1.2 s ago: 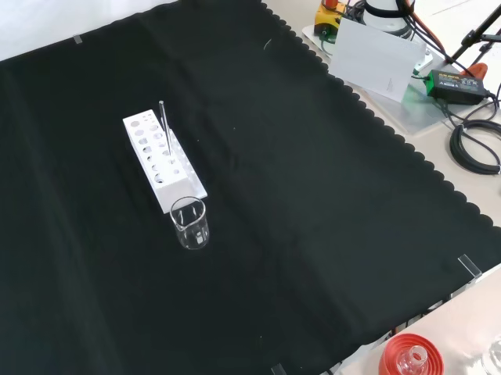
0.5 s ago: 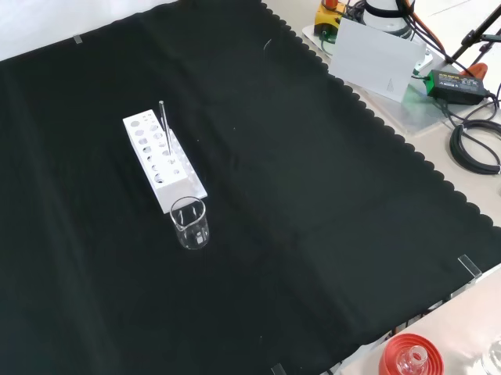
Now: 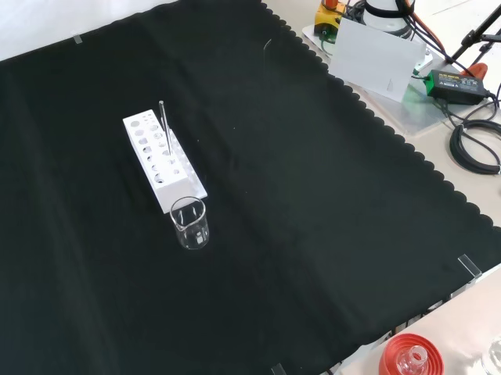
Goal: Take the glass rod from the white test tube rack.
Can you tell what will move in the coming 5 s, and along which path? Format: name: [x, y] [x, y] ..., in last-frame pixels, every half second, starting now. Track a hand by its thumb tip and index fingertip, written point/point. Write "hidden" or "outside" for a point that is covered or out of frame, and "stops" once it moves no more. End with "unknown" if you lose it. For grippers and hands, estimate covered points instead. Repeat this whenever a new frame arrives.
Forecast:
white robot hand: outside outside outside outside outside [182, 43]/[117, 35] [180, 54]/[117, 49] [178, 73]/[119, 72] [179, 89]/[124, 92] [187, 95]/[135, 100] [187, 104]/[141, 108]

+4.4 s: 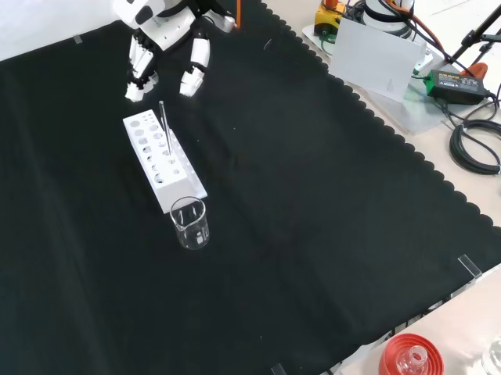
glass rod: [168, 142] [168, 142] [168, 142] [168, 142] [168, 142] [168, 142] [168, 140] [169, 134] [171, 127] [173, 118] [175, 108]
white robot hand: [186, 94]/[134, 98] [187, 102]/[140, 107] [188, 110]/[146, 115] [182, 114]/[147, 118] [174, 116]/[145, 119] [171, 118]/[151, 121] [170, 115]/[159, 117] [173, 108]/[162, 110] [178, 100]/[167, 100] [183, 89]/[171, 89] [189, 74]/[177, 73]

